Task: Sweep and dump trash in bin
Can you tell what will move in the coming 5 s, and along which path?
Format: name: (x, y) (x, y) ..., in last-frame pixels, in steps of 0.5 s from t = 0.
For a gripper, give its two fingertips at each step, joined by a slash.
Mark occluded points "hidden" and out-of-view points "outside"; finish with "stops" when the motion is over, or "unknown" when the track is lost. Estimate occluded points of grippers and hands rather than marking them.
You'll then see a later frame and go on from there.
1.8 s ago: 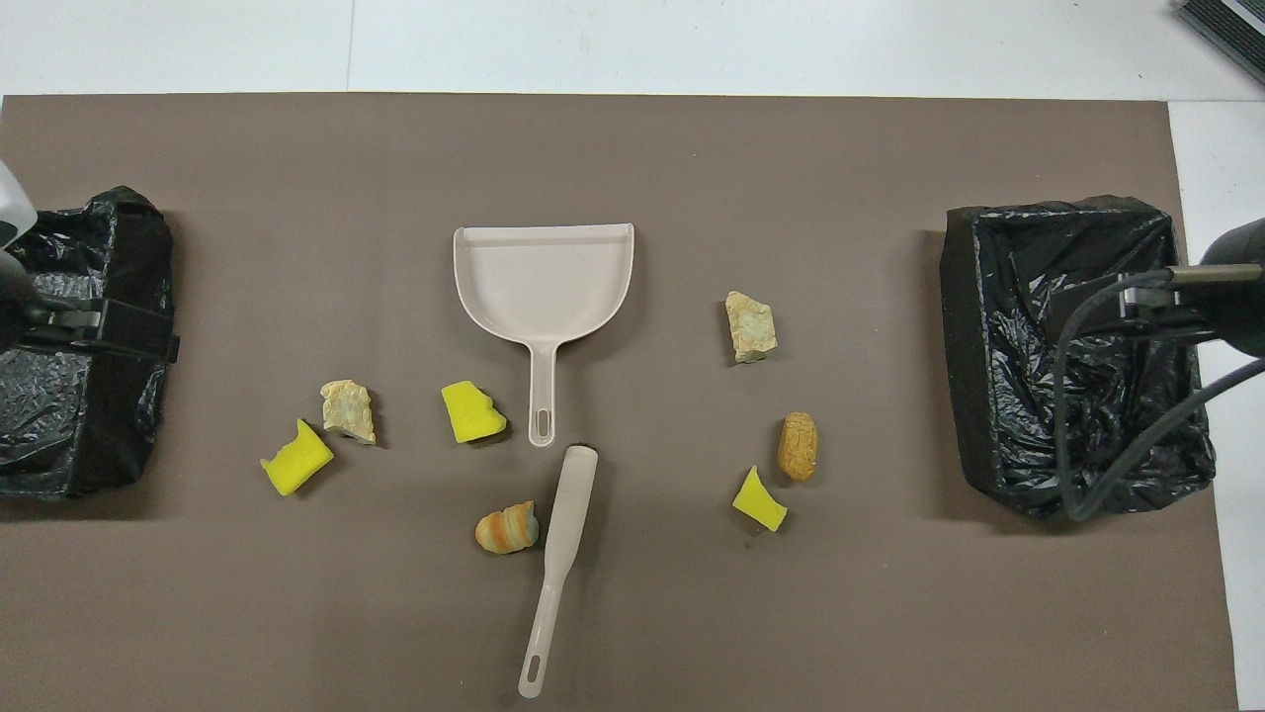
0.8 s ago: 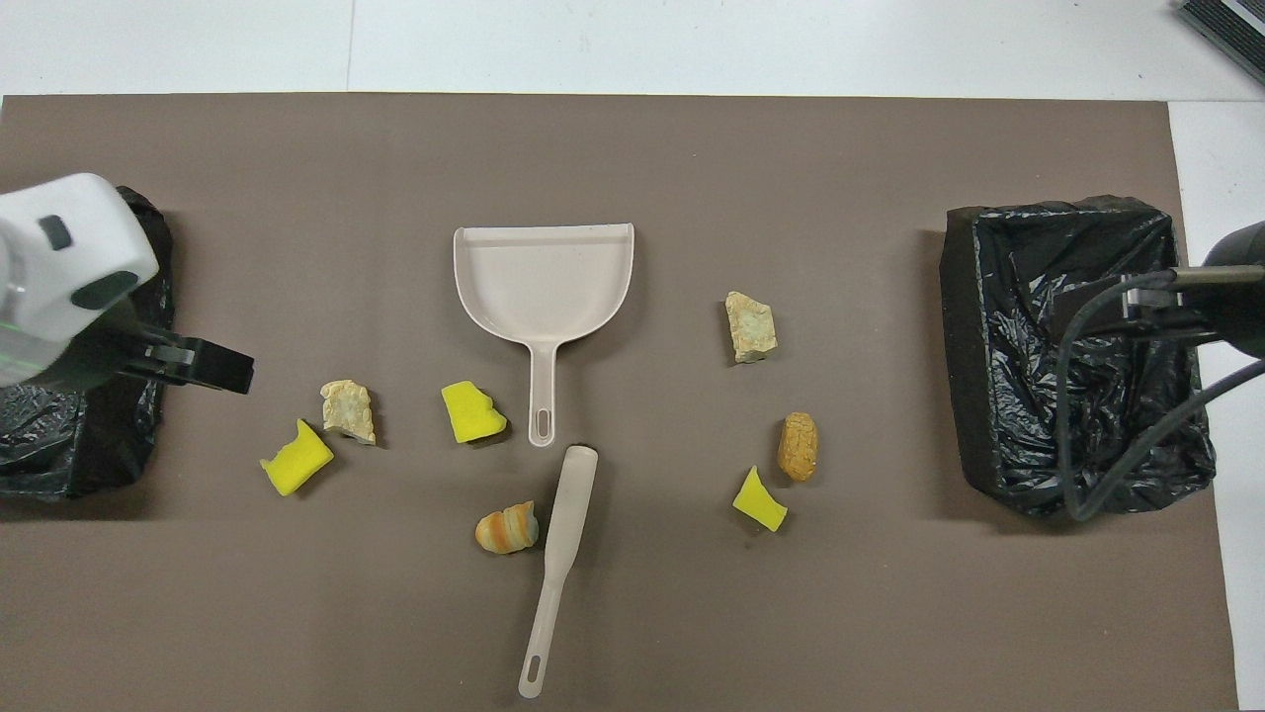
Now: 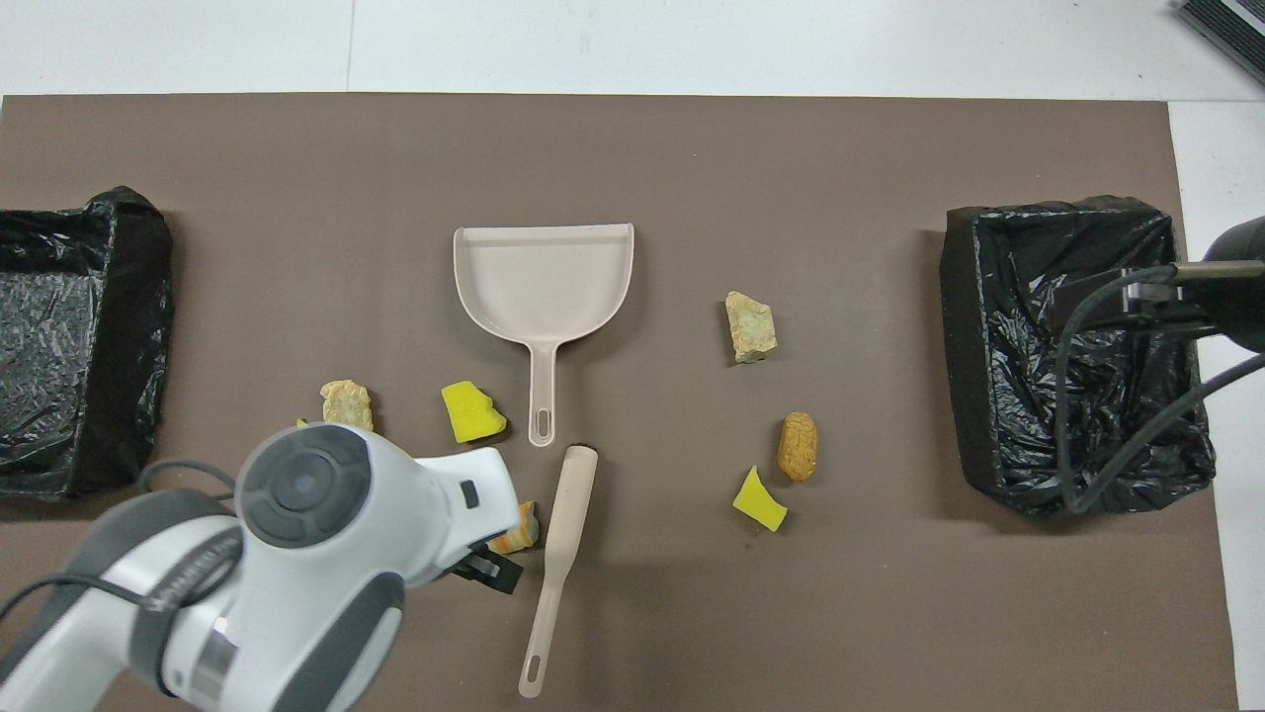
beige hand brush: (559, 564) (559, 564) (562, 565) (542, 557) (472, 527) (367, 484) (254, 461) (193, 451) (272, 474) (301, 466) (252, 438)
notched yellow sponge piece: (297, 461) (297, 461) (297, 461) (297, 461) (297, 461) (297, 461) (297, 461) (302, 460) (328, 460) (362, 467) (358, 477)
pale bread chunk: (348, 409) (348, 409) (348, 409) (348, 409) (348, 409) (348, 409) (348, 409) (348, 409) (357, 410) (381, 411) (371, 416)
robot's left gripper: (484, 558)/(410, 523) (580, 625)/(511, 593) (569, 619)/(528, 602) (538, 606)/(518, 599) (465, 593)/(441, 587) (361, 527)/(336, 528) (212, 490)/(188, 494) (199, 517)/(176, 519) (277, 521)/(256, 519) (293, 518)/(272, 515) (243, 486)/(221, 485)
robot's right gripper: (1180, 326)/(1059, 323) (1182, 319)/(1060, 316) (1183, 317)/(1062, 313) (1182, 317)/(1061, 313) (1182, 316)/(1061, 313) (1182, 315)/(1061, 312) (1182, 316)/(1060, 312) (1182, 316)/(1060, 313) (1047, 310)/(934, 307) (781, 344)/(685, 342) (628, 394)/(548, 398)

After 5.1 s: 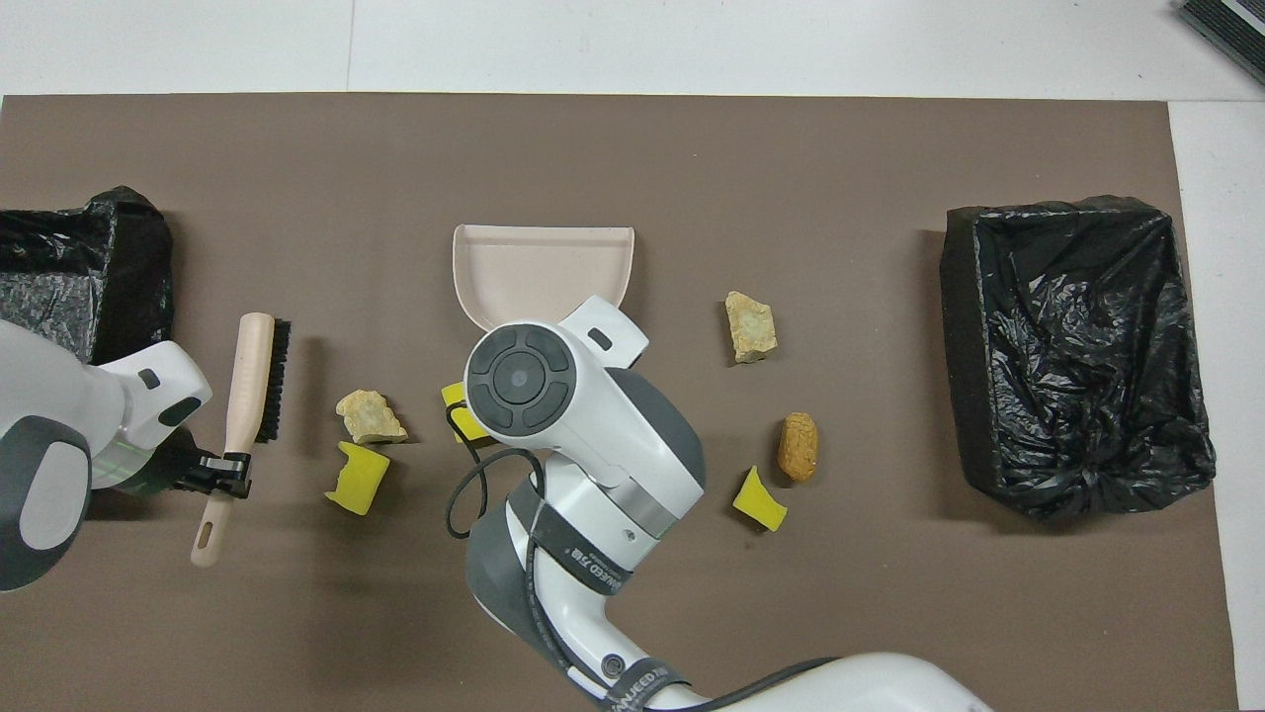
beige dustpan: (542, 309) (542, 309) (542, 307) (546, 298) (563, 295) (617, 357) (625, 421) (631, 439) (639, 450) (640, 451) (636, 438)
beige hand brush: (241, 433) (249, 435) (252, 438) (257, 445) (270, 458) (296, 508) (326, 513) (358, 495) (454, 482) (538, 498) (518, 539)
notched yellow sponge piece: (358, 479) (358, 479) (358, 479) (358, 479) (358, 479) (358, 479) (360, 477) (382, 462) (485, 449) (581, 476) (586, 478)
blocky yellow sponge piece: (470, 411) (470, 411) hidden hidden hidden (470, 411) (470, 411) (470, 411) (533, 430) (612, 448) (615, 440)
pale bread chunk: (370, 417) (370, 417) (370, 417) (370, 417) (370, 417) (370, 417) (372, 415) (394, 401) (502, 391) (571, 375) (518, 365)
robot's left gripper: (239, 484)/(217, 483) (247, 484)/(225, 484) (249, 487)/(227, 486) (249, 487)/(227, 486) (274, 503)/(251, 505) (317, 563)/(294, 571) (356, 557)/(335, 566) (394, 523)/(373, 528) (462, 520)/(441, 520) (557, 552)/(536, 550) (549, 578)/(527, 588)
robot's right gripper: (613, 399)/(538, 403) (584, 393)/(519, 398) (570, 404)/(510, 410) (554, 404)/(528, 407) (591, 403)/(563, 407) (700, 472)/(674, 487) (730, 492)/(714, 516) (757, 477)/(747, 504) (761, 471)/(756, 500) (760, 467)/(756, 495) (750, 454)/(746, 482)

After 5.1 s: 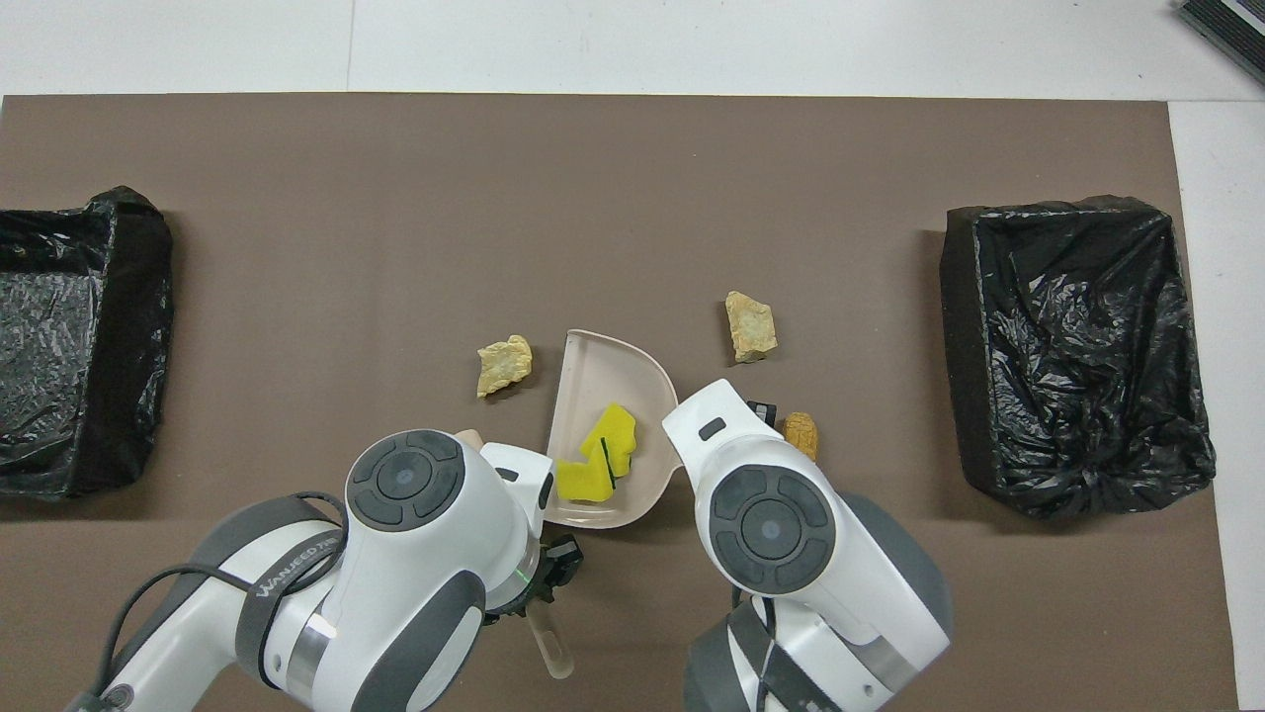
beige dustpan: (635, 435) (642, 437) (640, 435) (636, 434) (635, 429) (647, 418) (649, 411) (642, 400) (629, 380) (628, 374) (640, 359)
beige hand brush: (510, 548) (505, 608) (514, 562) (479, 487) (500, 479) (541, 496) (529, 467) (476, 431) (480, 432) (523, 450) (452, 442)
notched yellow sponge piece: (583, 477) (602, 485) (608, 487) (603, 486) (601, 480) (612, 469) (623, 457) (621, 443) (606, 425) (620, 420) (632, 404)
blocky yellow sponge piece: (613, 437) (625, 441) (626, 441) (620, 440) (618, 435) (631, 425) (637, 419) (633, 407) (620, 387) (642, 386) (654, 369)
pale bread chunk: (504, 364) (502, 364) (502, 364) (504, 362) (519, 351) (525, 346) (526, 346) (526, 346) (534, 354) (588, 374) (599, 359)
orange-striped bread piece: hidden (509, 520) (508, 505) (523, 470) (531, 468) (558, 472) (582, 468) (586, 456) (571, 434) (578, 430) (586, 414)
robot's left gripper: (544, 588)/(523, 600) (550, 658)/(532, 674) (556, 579)/(541, 595) (519, 505)/(502, 517) (519, 518)/(500, 522) (552, 544)/(531, 546) (574, 530)/(553, 531) (455, 468)/(434, 468) (516, 499)/(496, 495) (493, 478)/(473, 476) (447, 475)/(425, 477)
robot's right gripper: (749, 449)/(745, 477) (766, 428)/(766, 456) (760, 412)/(763, 439) (753, 412)/(755, 438) (750, 410)/(752, 436) (764, 399)/(766, 426) (767, 399)/(767, 425) (752, 378)/(751, 404) (740, 370)/(739, 395) (740, 370)/(739, 395) (748, 361)/(746, 386)

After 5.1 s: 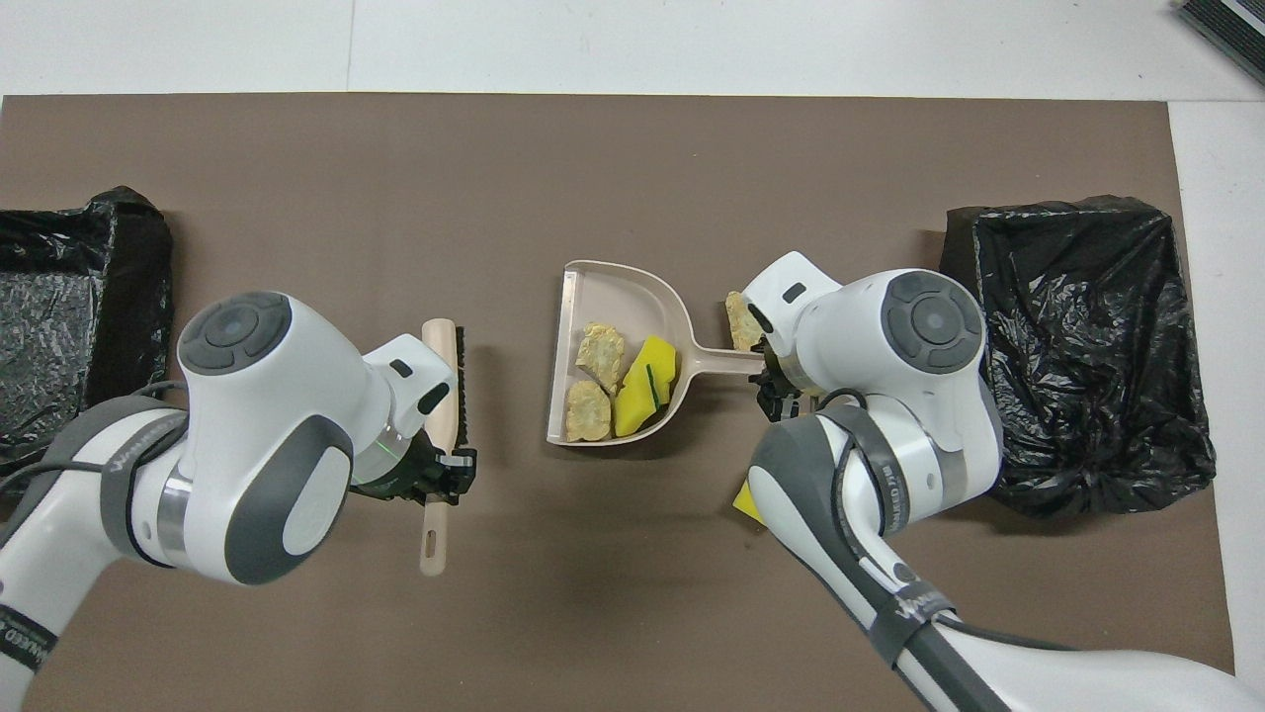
beige dustpan: (642, 356) (782, 340) (939, 330) (1097, 321) (1172, 341) (1174, 349) (1171, 352) (1170, 354) (1208, 336) (1194, 324) (1078, 310)
beige hand brush: (439, 441) (508, 543) (532, 566) (557, 589) stops
notched yellow sponge piece: (635, 401) (772, 392) (929, 383) (1085, 374) (1155, 393) (1158, 402) (1105, 409) (1044, 416) (1032, 453) stops
blocky yellow sponge piece: (656, 366) (792, 350) (950, 339) (1109, 328) (1184, 350) (1184, 359) (1144, 361) (1099, 362) (1091, 364) (1091, 364) hidden
pale bread chunk: (601, 356) (733, 342) (886, 333) (1039, 325) (1104, 345) (1098, 356) (1072, 355) (1045, 351) (1044, 352) (1044, 352) hidden
orange-striped bread piece: (587, 411) (717, 400) (865, 391) (1014, 382) (1086, 399) (1089, 411) (1055, 405) (1017, 395) stops
robot's left gripper: (451, 490)/(429, 492) (523, 593)/(500, 595) (562, 640)/(541, 643) (575, 632)/(530, 639) (525, 503)/(451, 520) (389, 387)/(311, 399) (250, 336)/(152, 338) (247, 332)/(147, 335) (251, 337)/(151, 337) (232, 333)/(130, 327) (178, 293)/(73, 289)
robot's right gripper: (758, 352)/(756, 378) (912, 333)/(912, 360) (1167, 305)/(1166, 335) outside/(1263, 345) outside outside outside outside outside outside (1145, 323)/(1126, 357)

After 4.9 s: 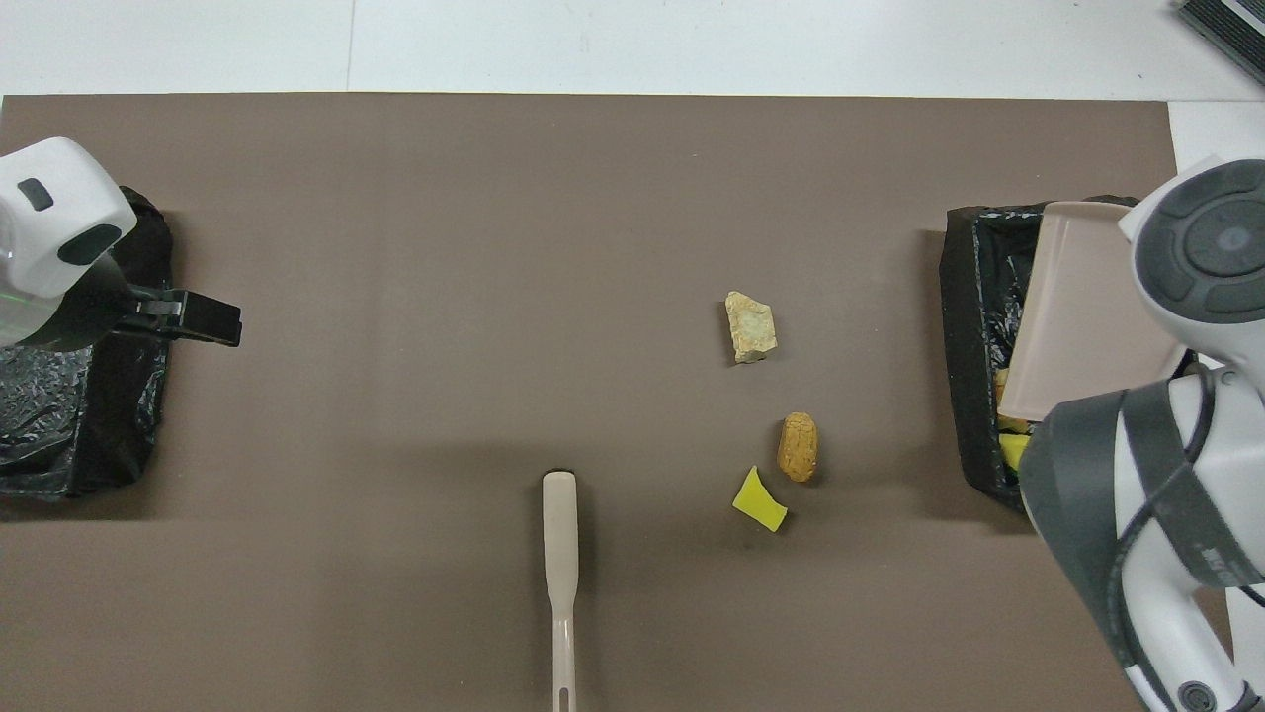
beige dustpan: (1135, 324) (899, 264) (725, 241) (646, 270) (551, 318) stops
robot's left gripper: (193, 300)/(88, 296) (174, 295)/(71, 287) (174, 298)/(71, 291) (181, 306)/(79, 299) (195, 306)/(96, 297) (205, 305)/(107, 294) (251, 299)/(158, 285) (354, 307)/(273, 288) (510, 346)/(431, 337) (585, 412)/(514, 408) (568, 416)/(540, 415)
robot's right gripper: (1202, 322)/(1186, 358) (977, 323)/(947, 347) (725, 355)/(692, 361) (596, 377)/(567, 380) (551, 414)/(524, 416) (567, 428)/(541, 430) (574, 422)/(541, 423) (739, 352)/(664, 345) (961, 311)/(855, 289) (1045, 351)/(926, 332) (1068, 343)/(948, 329)

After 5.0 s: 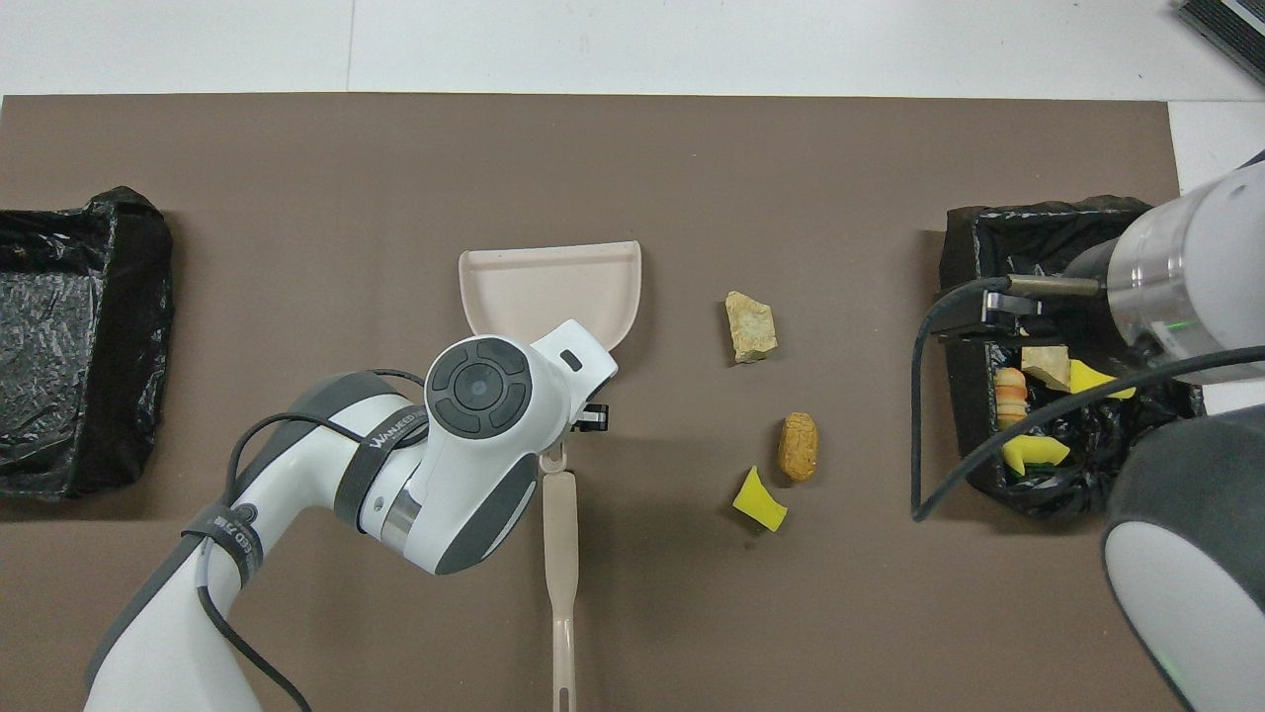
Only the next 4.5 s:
beige dustpan: (551, 328) (535, 304) (456, 240) (448, 230) (446, 225) (455, 220) (457, 219) (452, 211) (382, 177) (374, 186)
robot's left gripper: (567, 416)/(540, 415) (519, 372)/(493, 371) (428, 295)/(401, 294) (410, 306)/(384, 302) (420, 316)/(396, 310) (430, 309)/(392, 299) (423, 306)/(400, 299) (374, 277)/(350, 267) (304, 267)/(281, 255) (305, 273)/(284, 259)
robot's right gripper: (1068, 343)/(947, 329) (1068, 343)/(948, 329) (1066, 344)/(947, 330) (1040, 370)/(922, 357) (934, 461)/(821, 452) (763, 559)/(662, 552) (698, 639)/(608, 632) (625, 674)/(542, 672) (607, 668)/(530, 666) (609, 670)/(541, 669)

